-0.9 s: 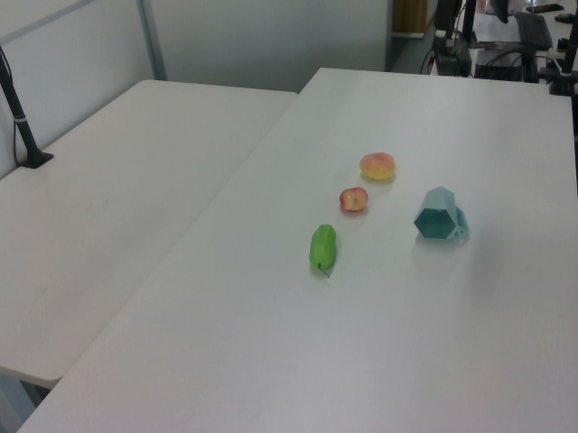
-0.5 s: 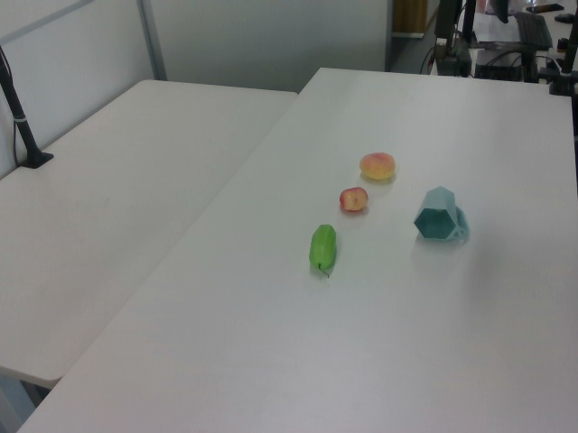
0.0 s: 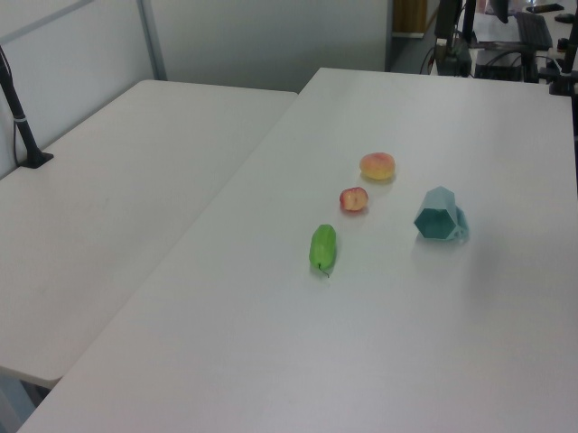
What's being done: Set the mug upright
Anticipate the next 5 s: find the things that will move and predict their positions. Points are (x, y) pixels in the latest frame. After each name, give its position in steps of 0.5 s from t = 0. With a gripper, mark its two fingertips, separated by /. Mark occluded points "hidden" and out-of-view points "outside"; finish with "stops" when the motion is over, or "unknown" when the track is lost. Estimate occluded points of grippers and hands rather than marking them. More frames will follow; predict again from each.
teal hexagonal mug: (441, 216) (441, 216) (441, 216) (441, 216) (441, 216) (441, 216) (441, 216) (442, 214) (442, 208) (436, 189) (431, 167)
gripper: (452, 49)/(446, 60) (456, 49)/(450, 60) (455, 57)/(447, 78) (453, 105)/(443, 137) (451, 157)/(440, 194) (448, 177)/(438, 216) (451, 184)/(443, 222) (453, 191)/(450, 211) (451, 190)/(450, 197) (444, 178)/(443, 181) (444, 157)/(444, 159)

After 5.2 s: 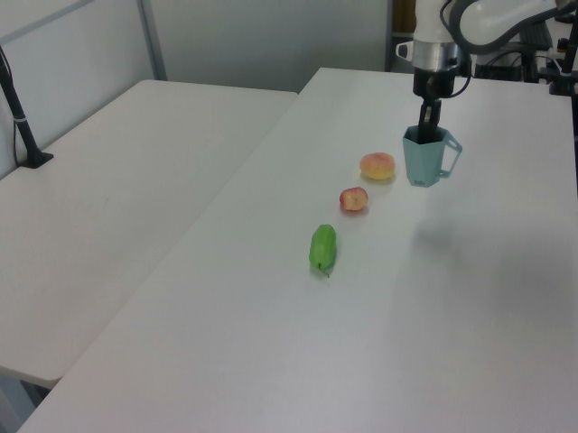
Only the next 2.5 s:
teal hexagonal mug: (429, 156) (419, 184) (421, 197) stops
gripper: (433, 155)/(432, 157) (423, 182)/(423, 184) (426, 191)/(426, 195) (419, 157)/(415, 174) (436, 75)/(421, 87) (461, 41)/(449, 51)

